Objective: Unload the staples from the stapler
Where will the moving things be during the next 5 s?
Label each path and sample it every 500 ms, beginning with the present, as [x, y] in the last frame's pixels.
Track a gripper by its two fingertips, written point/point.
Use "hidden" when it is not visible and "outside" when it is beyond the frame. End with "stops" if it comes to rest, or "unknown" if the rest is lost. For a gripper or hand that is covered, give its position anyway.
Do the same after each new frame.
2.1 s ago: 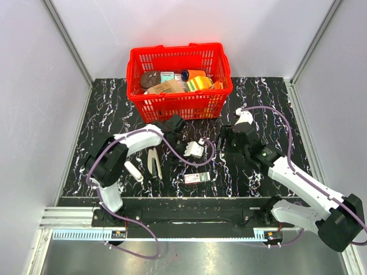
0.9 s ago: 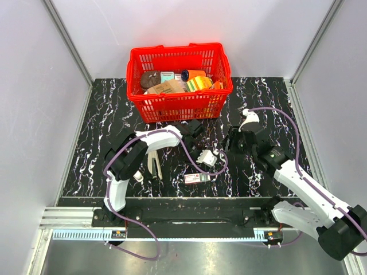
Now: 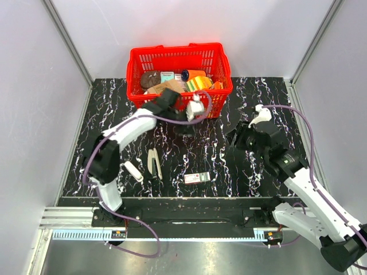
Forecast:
small silver staple strip: [188, 135] [187, 114] [190, 117] [193, 120] [194, 120] [195, 120] [199, 133] [208, 168] [205, 177] stops
left gripper: [190, 135]/[192, 133] [189, 111]/[191, 109] [192, 113]/[193, 111] [195, 116]/[196, 115] [195, 117]/[197, 115] [196, 117]/[197, 115] [189, 122]/[192, 120] [169, 136]/[177, 134] [165, 148]/[176, 146] [163, 152]/[174, 149] [163, 153]/[174, 151]
right gripper: [231, 147]/[225, 136] [215, 137]/[209, 129] [197, 124]/[194, 120] [196, 123]/[193, 119] [195, 123]/[192, 120] [193, 124]/[192, 122] [198, 137]/[196, 135] [208, 169]/[207, 167] [206, 178]/[205, 176] stops

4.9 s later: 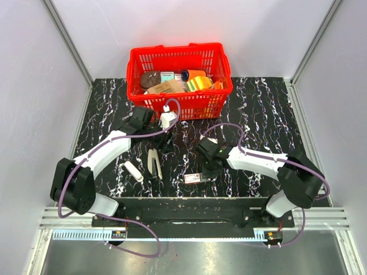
left gripper: [163, 154]/[174, 151] [163, 153]/[174, 151] [163, 153]/[174, 151] [163, 154]/[174, 152] [163, 155]/[174, 153] [162, 156]/[174, 154] [161, 157]/[173, 155] [164, 170]/[175, 167] [167, 183]/[181, 179] [171, 185]/[185, 181] [173, 186]/[188, 182]
right gripper: [205, 178]/[204, 176] [205, 180]/[204, 177] [205, 180]/[204, 178] [205, 180]/[203, 177] [208, 178]/[206, 176] [209, 183]/[207, 180] [207, 180]/[204, 177] [212, 172]/[210, 170] [213, 174]/[211, 172] stops

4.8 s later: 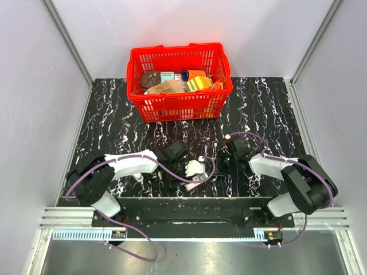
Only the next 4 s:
left gripper: [172, 187]/[187, 182] [175, 185]/[189, 180] [178, 185]/[192, 179] [181, 185]/[193, 179] [181, 184]/[194, 178] [181, 183]/[194, 178] [181, 183]/[194, 178] [181, 183]/[194, 178] [176, 174]/[188, 169]
right gripper: [213, 176]/[211, 174] [214, 177]/[212, 175] [215, 177]/[212, 175] [215, 178]/[213, 176] [212, 181]/[211, 179] [209, 183]/[208, 181] [208, 184]/[207, 182] [206, 184]/[205, 182] [205, 177]/[204, 175]

